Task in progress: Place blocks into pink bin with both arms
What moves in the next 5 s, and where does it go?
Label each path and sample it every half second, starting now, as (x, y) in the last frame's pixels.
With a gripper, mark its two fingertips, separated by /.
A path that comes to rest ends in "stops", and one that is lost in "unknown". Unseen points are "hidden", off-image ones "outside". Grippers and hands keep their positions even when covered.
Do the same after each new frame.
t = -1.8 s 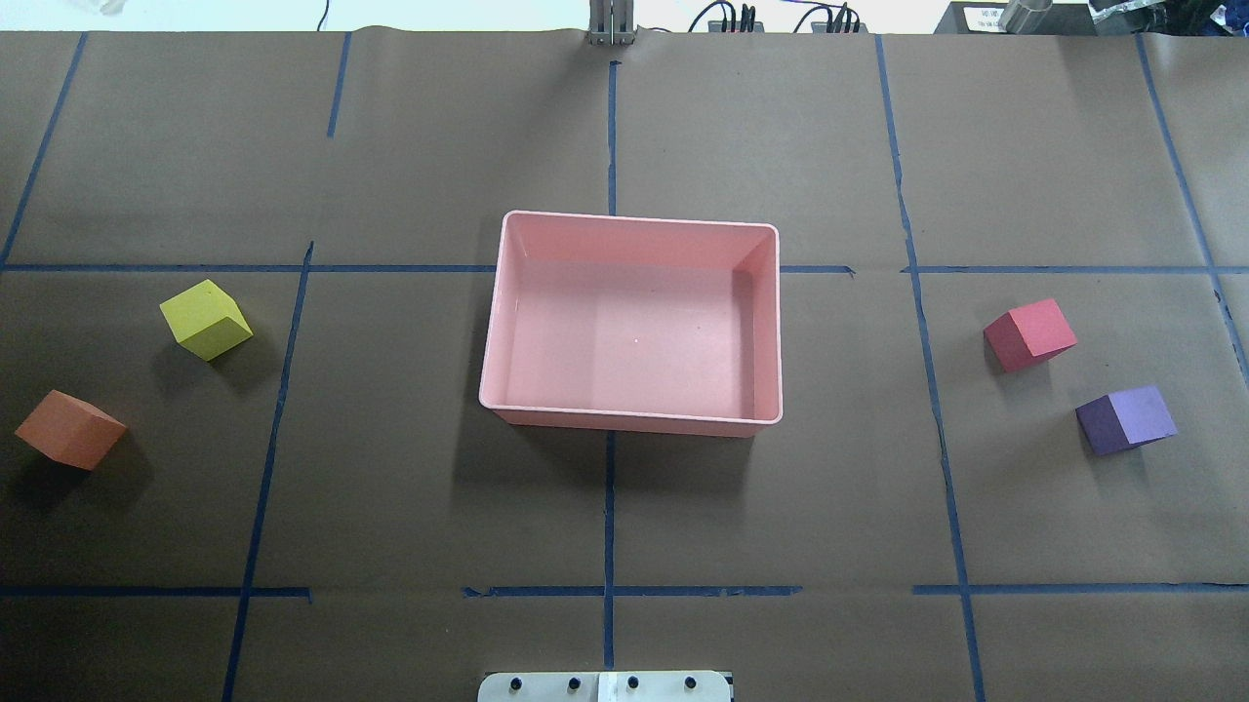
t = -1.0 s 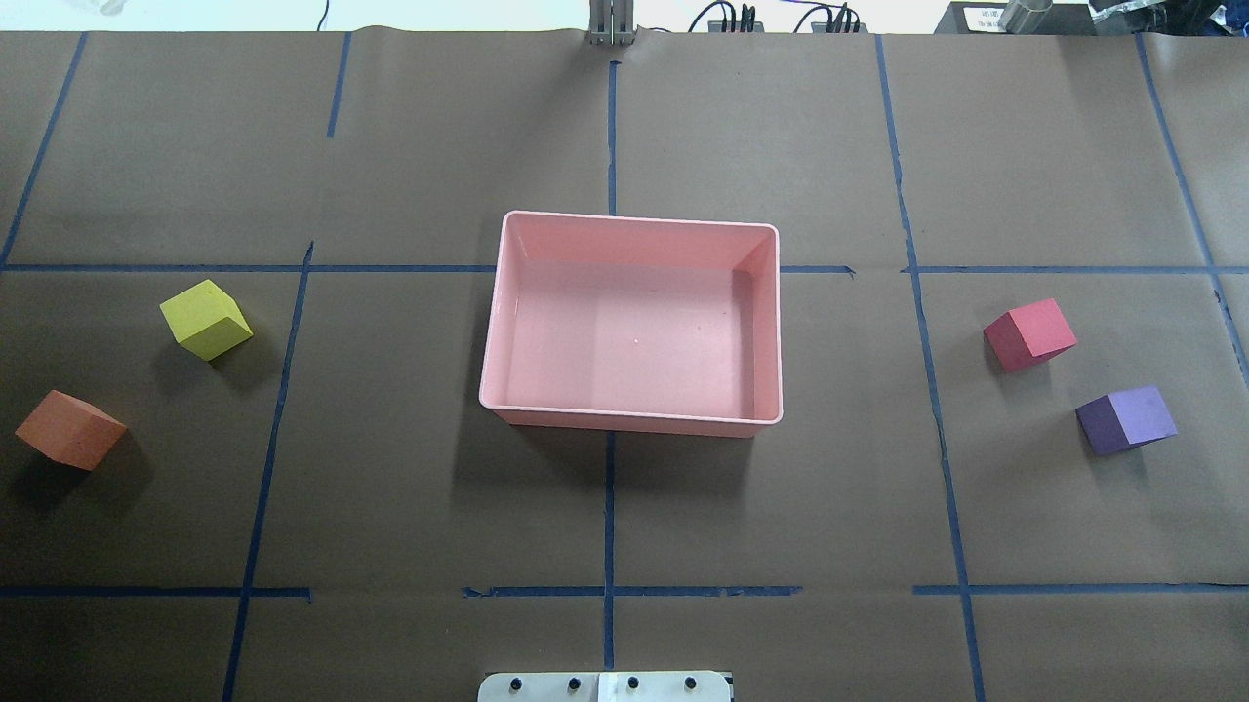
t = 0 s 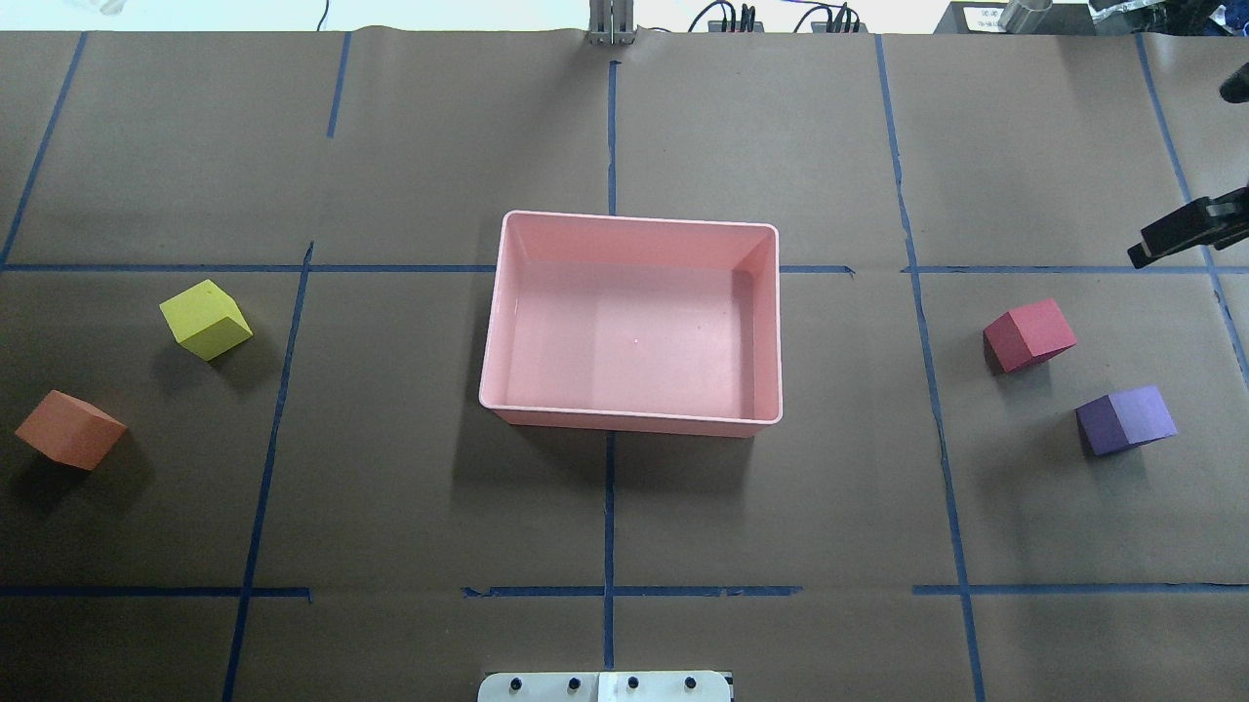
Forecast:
red block: (1030, 333) (1030, 333) (1030, 333) (1030, 333) (1025, 335) (987, 303) (866, 250) (742, 273) (679, 297) (669, 306) (669, 306)
robot's left gripper: outside outside outside outside outside outside outside outside outside outside outside/(13, 271)
robot's right gripper: (1131, 262)/(1205, 245) (1020, 296)/(1089, 280) (1009, 328)/(1075, 311) (1011, 350)/(1075, 331) (1000, 354)/(1056, 337) (961, 319)/(1007, 312) (842, 252)/(893, 259) (703, 262)/(758, 277) (654, 266)/(738, 286) (759, 200)/(846, 207) (960, 148)/(1042, 137)

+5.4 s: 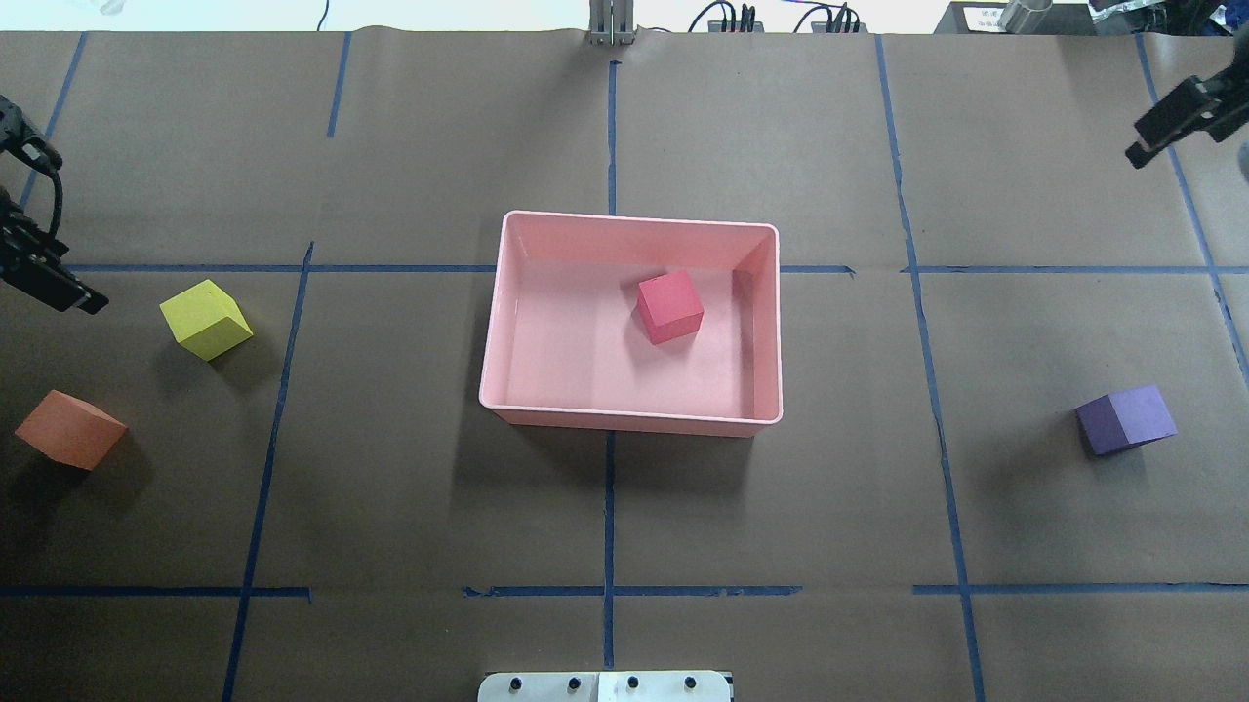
yellow block: (205, 320) (205, 320) (205, 320) (205, 320) (205, 320) (205, 320) (209, 319) (224, 307) (245, 290) (321, 235) (476, 287)
robot's left gripper: (66, 258)/(103, 306) (129, 272)/(166, 321) (170, 284)/(207, 331) (182, 290)/(219, 337) (171, 277)/(211, 325) (172, 278)/(213, 326) (185, 300)/(223, 347) (208, 317)/(237, 353) (232, 289)/(257, 319) (307, 238)/(343, 261) (464, 277)/(513, 292)
robot's right gripper: (1136, 163)/(1210, 139) outside outside outside outside outside stops

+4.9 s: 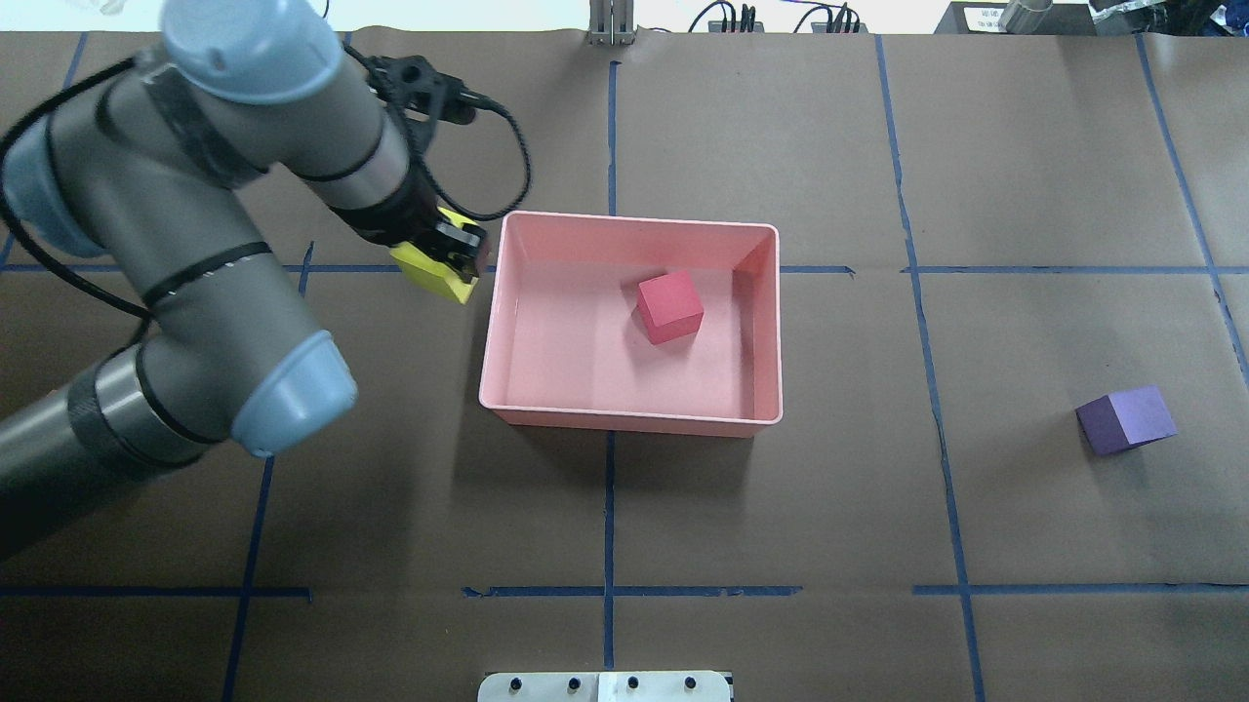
yellow block: (437, 253) (583, 378) (593, 382) stops
purple block: (1126, 419) (1126, 419) (1126, 419) (1126, 419) (1126, 419) (1126, 419) (1126, 419) (1122, 416) (1083, 388) (976, 339) (855, 364)
robot's left gripper: (419, 257)/(465, 273) (518, 321)/(593, 338) (513, 332)/(600, 349) (499, 337)/(583, 355) (494, 340)/(578, 358) (493, 340)/(577, 358) (488, 343)/(572, 360) (484, 345)/(567, 363) (482, 345)/(565, 363) (427, 338)/(502, 372) (275, 282)/(336, 333)
robot's right gripper: outside outside outside (1210, 355)/outside (1155, 425)/(1226, 411) (1132, 445)/(1200, 429) (1107, 442)/(1173, 424) (1102, 441)/(1148, 427) (1076, 423)/(1119, 410) (943, 335)/(994, 330) (761, 310)/(820, 315)

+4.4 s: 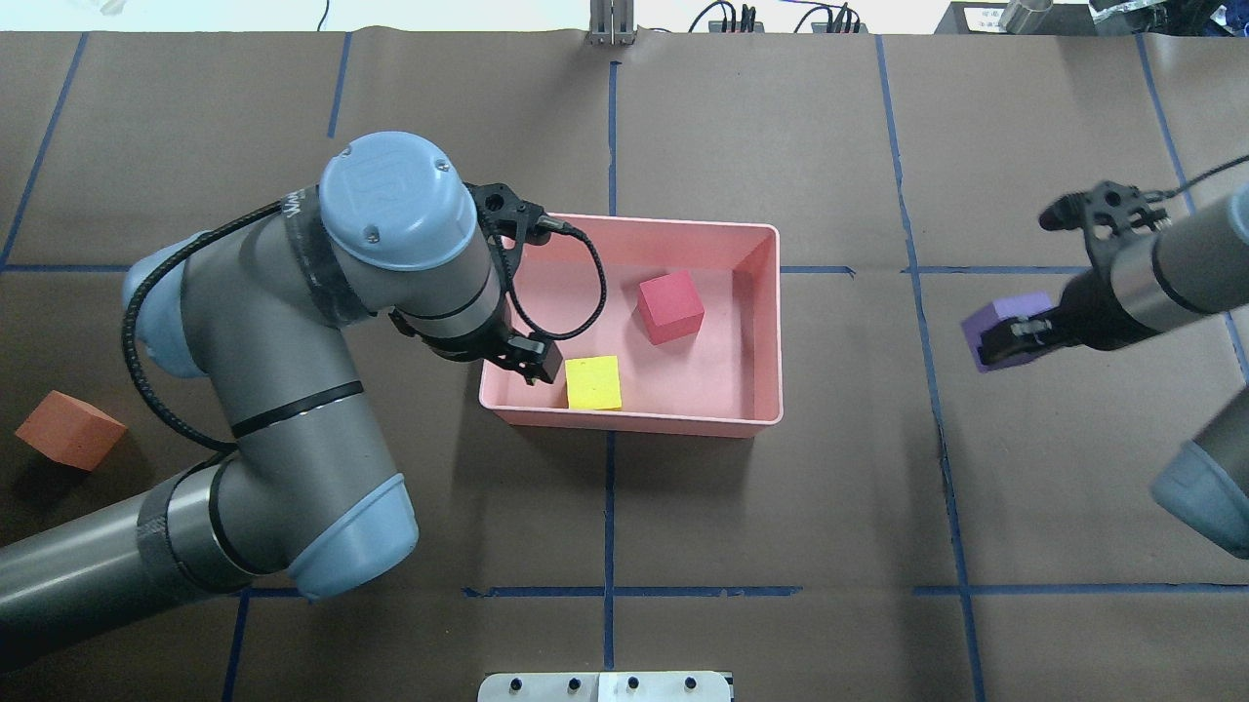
purple block: (1009, 331) (888, 357) (768, 383) (707, 384) (697, 380) stops
orange block: (70, 429) (70, 429) (70, 429) (70, 429) (70, 429) (70, 429) (70, 429) (70, 429) (77, 432) (97, 436) (161, 392)
robot's left gripper: (453, 345)/(532, 372) (324, 296)/(388, 344) (176, 271)/(229, 324) (106, 308)/(156, 362) (42, 357)/(92, 407) (32, 372)/(93, 407) (32, 379)/(92, 412) (31, 391)/(91, 422) (45, 410)/(103, 441) (87, 427)/(123, 449) (141, 388)/(179, 408)
robot's right gripper: (991, 363)/(1040, 355) (812, 307)/(869, 310) (686, 330)/(750, 337) (718, 334)/(805, 338) (804, 295)/(893, 288) (827, 288)/(916, 278) (829, 289)/(918, 279) (833, 292)/(922, 283) (834, 293)/(923, 284) (841, 286)/(930, 276) (937, 248)/(1022, 229)

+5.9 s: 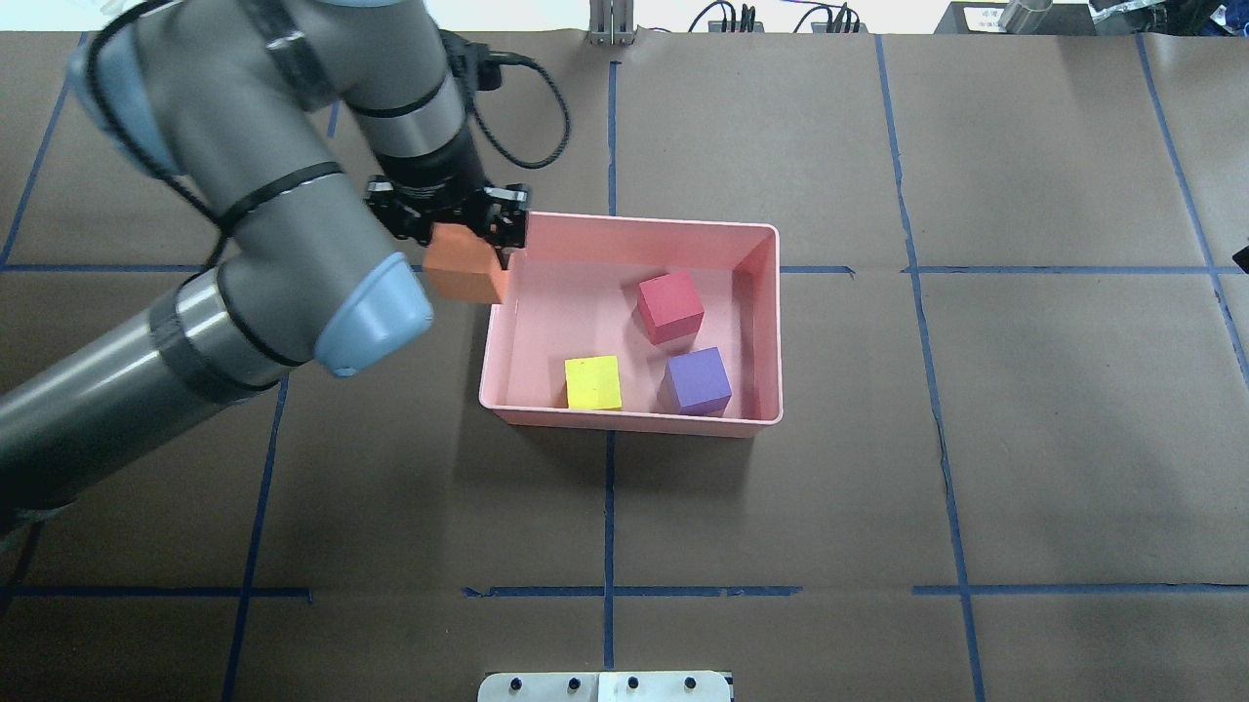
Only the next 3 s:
orange block: (465, 263) (566, 301) (596, 311) (587, 307) stops
robot's left gripper: (439, 259)/(494, 264) (501, 245)/(583, 247) (358, 234)/(438, 252) (63, 176)/(131, 215) outside outside outside
robot's right gripper: (1232, 263)/outside outside outside outside outside stops

